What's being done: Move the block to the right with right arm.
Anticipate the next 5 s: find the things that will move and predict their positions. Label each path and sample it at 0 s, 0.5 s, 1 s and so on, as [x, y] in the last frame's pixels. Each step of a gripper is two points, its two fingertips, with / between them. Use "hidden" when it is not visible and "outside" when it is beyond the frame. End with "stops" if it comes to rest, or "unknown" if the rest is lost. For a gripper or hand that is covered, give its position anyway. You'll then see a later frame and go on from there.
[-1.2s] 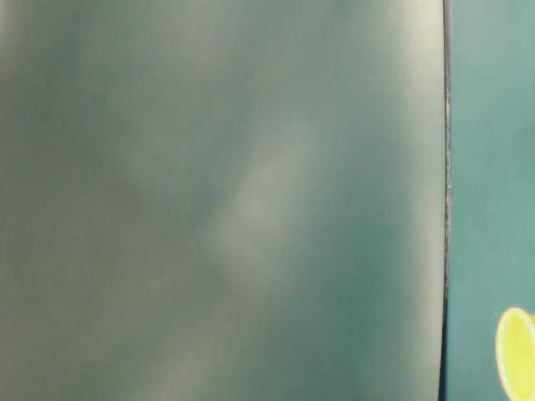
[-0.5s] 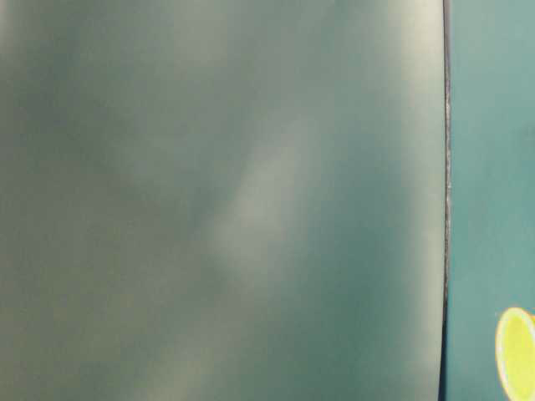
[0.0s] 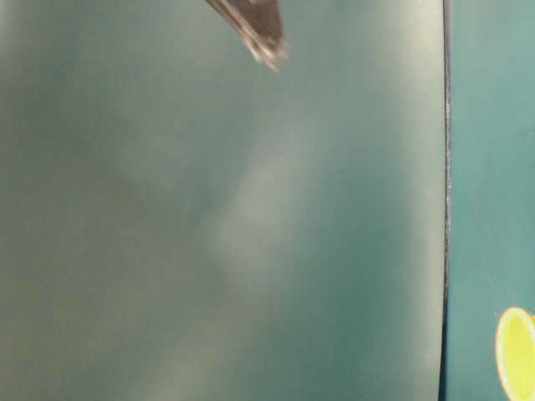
orange block: hidden hidden hidden hidden [532, 50] [439, 28] [385, 12] hidden hidden hidden hidden
black robot gripper: [282, 58]/[272, 65] [419, 83]/[409, 93] [533, 51]/[533, 60] outside outside [450, 23]/[442, 32] [393, 4]/[384, 14] outside outside outside outside

